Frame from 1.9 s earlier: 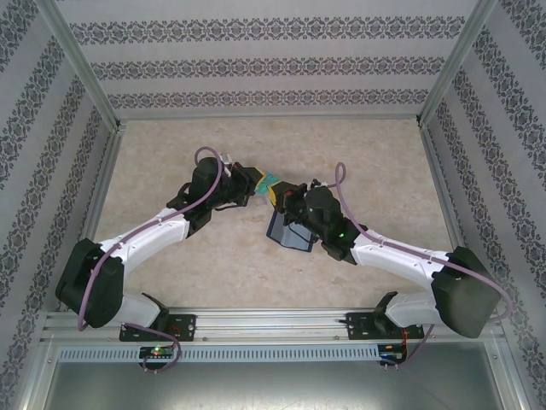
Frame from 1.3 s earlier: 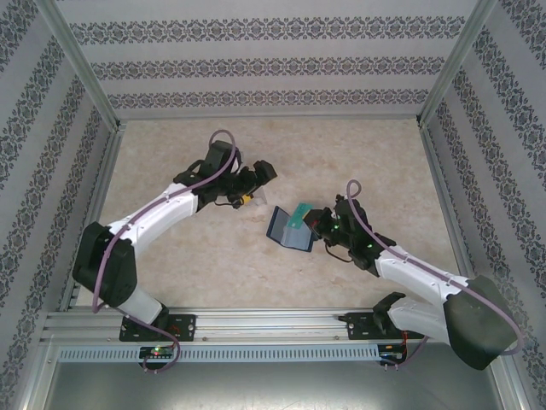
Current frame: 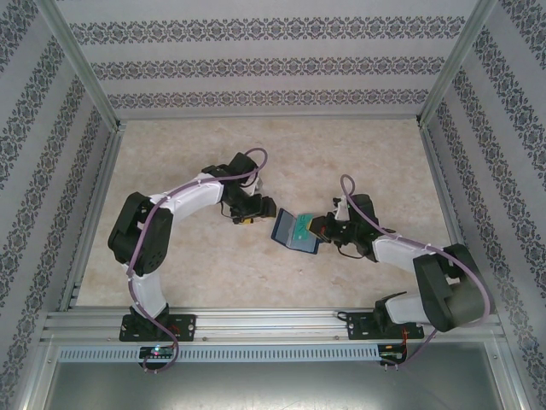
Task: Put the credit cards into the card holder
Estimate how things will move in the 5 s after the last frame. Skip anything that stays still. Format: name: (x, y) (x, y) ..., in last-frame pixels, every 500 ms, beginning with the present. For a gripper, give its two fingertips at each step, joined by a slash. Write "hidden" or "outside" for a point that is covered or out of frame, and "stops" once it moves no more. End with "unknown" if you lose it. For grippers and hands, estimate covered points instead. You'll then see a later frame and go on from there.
teal credit card: (303, 227) (301, 232) (297, 233) (293, 233) (290, 233) (287, 232) (285, 230) (282, 230) (280, 230) stops
robot's left gripper: (254, 221)/(273, 218) (265, 226)/(274, 225) (261, 230)/(264, 230) (259, 231)/(260, 231) stops
robot's right gripper: (307, 227)/(308, 227) (306, 232)/(306, 232) (300, 233)/(301, 233) (297, 232)/(298, 232) (294, 234)/(294, 235) (292, 232)/(292, 232) (290, 227)/(290, 227) (288, 228)/(288, 228) (284, 228)/(284, 228) (281, 229)/(282, 230) (283, 231)/(286, 233)

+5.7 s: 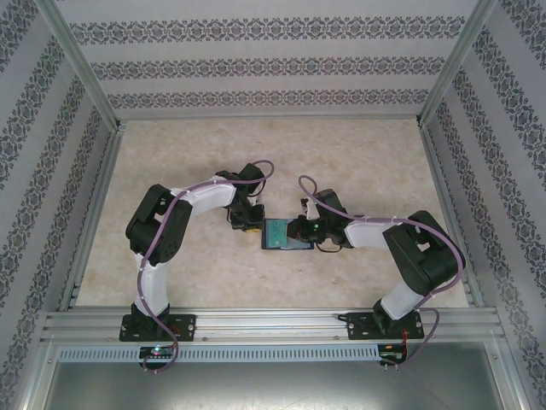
clear plastic card stand: (246, 192) (246, 192) (246, 192) (246, 192) (246, 192) (246, 192) (245, 192) (244, 192) (243, 192) (238, 190) (230, 188)
robot's left gripper: (256, 232)/(258, 231) (256, 232)/(258, 231) (256, 232)/(259, 231) (256, 232)/(259, 231) (256, 232)/(260, 231) (256, 232)/(260, 231) (256, 232)/(260, 231) (256, 232)/(260, 231) (256, 232)/(261, 231) (256, 230)/(261, 229) (242, 227)/(249, 224)
robot's right gripper: (286, 233)/(287, 233) (281, 235)/(282, 235) (282, 236)/(283, 236) (291, 231)/(296, 232) (299, 244)/(306, 247) (298, 246)/(305, 249) (295, 244)/(303, 247) (290, 241)/(298, 245) (286, 239)/(294, 243) (277, 234)/(284, 238) (268, 231)/(276, 235)

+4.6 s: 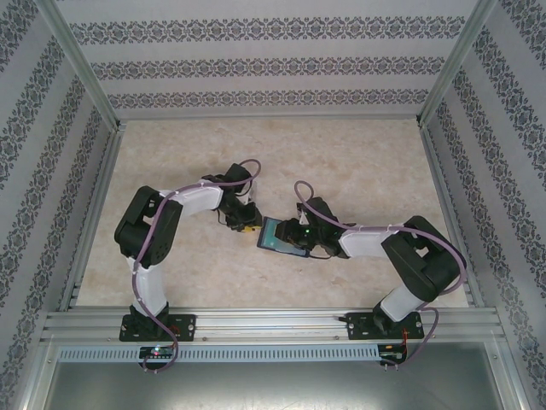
clear plastic card stand: (237, 190) (229, 187) (224, 186) stops
robot's left gripper: (254, 229)/(259, 228) (242, 227)/(249, 224) (241, 228)/(247, 225) (242, 221)/(253, 220) (261, 220)/(272, 225) (269, 230)/(281, 236) (279, 227)/(292, 233) (273, 235)/(287, 240) (278, 241)/(291, 245) (273, 236)/(288, 240) (274, 239)/(288, 245)
robot's right gripper: (275, 233)/(282, 237) (268, 231)/(276, 235) (261, 232)/(269, 236) (263, 227)/(270, 232) (289, 223)/(296, 231) (292, 240)/(299, 248) (304, 236)/(310, 245) (310, 234)/(316, 243) (313, 237)/(318, 246) stops

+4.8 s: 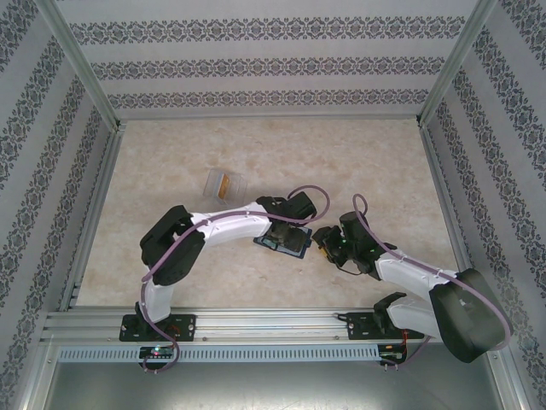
teal credit card: (273, 235) hidden hidden (272, 237) (270, 235) (267, 231) (264, 229) (261, 226) (257, 223) (255, 223) (261, 222)
dark blue card holder: (283, 237) (282, 237) (282, 237) (281, 240) (279, 239) (276, 239) (272, 237) (269, 234) (266, 232) (264, 231) (271, 231)
robot's left gripper: (280, 237)/(296, 244) (271, 236)/(282, 241) (274, 236)/(276, 236) (274, 242)/(274, 242) (273, 241)/(273, 241) (266, 240)/(267, 240) (263, 238)/(264, 238) (260, 236)/(265, 234) (250, 232)/(255, 232) (242, 233)/(247, 232) (224, 223)/(234, 221)
robot's right gripper: (314, 238)/(320, 247) (316, 238)/(322, 247) (316, 237)/(322, 246) (308, 234)/(314, 242) (292, 238)/(299, 246) (281, 234)/(289, 242) (275, 233)/(283, 242) (273, 231)/(274, 232) (267, 225)/(267, 225) (264, 222)/(265, 223) (272, 224)/(272, 225)

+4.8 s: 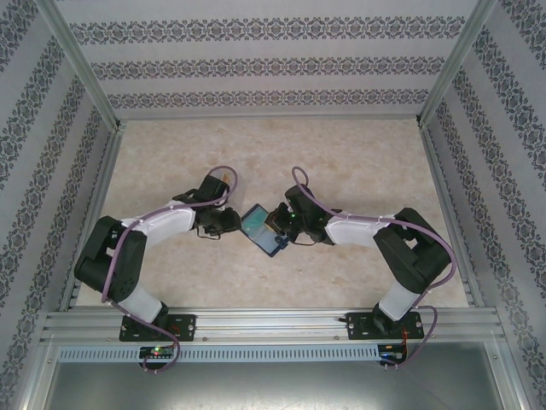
teal credit card: (255, 222) (270, 223) (278, 230) (269, 231) (273, 237) stops
dark blue card holder: (265, 231) (281, 231) (290, 237) (281, 233) (285, 237) stops
robot's left gripper: (231, 228)/(238, 227) (232, 224)/(242, 222) (246, 223)/(256, 221) (253, 228)/(259, 227) (261, 235)/(265, 234) (256, 231)/(261, 230) (241, 227)/(247, 225) (237, 229)/(245, 226) (228, 189)/(244, 187) (216, 183)/(234, 186) (204, 184)/(224, 189)
robot's right gripper: (266, 223)/(266, 223) (283, 225)/(283, 225) (290, 229)/(290, 229) (279, 227)/(280, 227) (274, 230)/(279, 230) (270, 226)/(277, 228) (261, 237)/(268, 239) (262, 228)/(269, 230) (296, 206)/(306, 208) (308, 211)/(319, 213) (314, 210)/(324, 213)

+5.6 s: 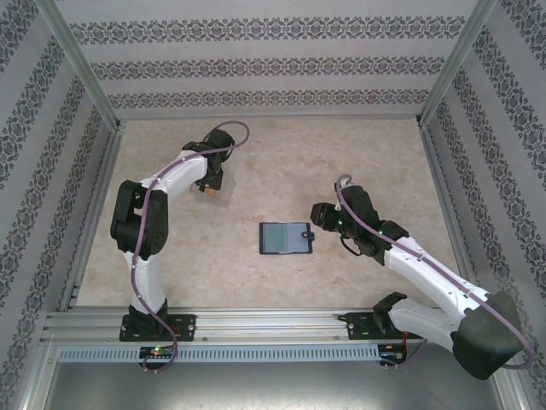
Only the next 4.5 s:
clear plastic card stand: (214, 188) (207, 187) (199, 186) (198, 186) (197, 181) stops
orange credit card: (212, 186) (207, 185) (199, 180) (245, 186) (282, 200) (299, 208) (300, 218) (292, 229) (290, 234) (289, 236)
robot's left gripper: (192, 179)/(210, 183) (198, 180)/(203, 181) (200, 176)/(200, 176) (243, 182)/(244, 182) (282, 200)/(282, 200) (297, 210)/(297, 209) (292, 213)/(298, 209) (258, 228)/(270, 222) (247, 237)/(258, 233) (249, 243)/(256, 241)
robot's right gripper: (314, 210)/(325, 213) (316, 211)/(326, 213) (315, 212)/(326, 214) (298, 213)/(308, 215) (305, 213)/(312, 220) (305, 211)/(308, 217) (308, 216)/(308, 217) (296, 231)/(296, 231) stops

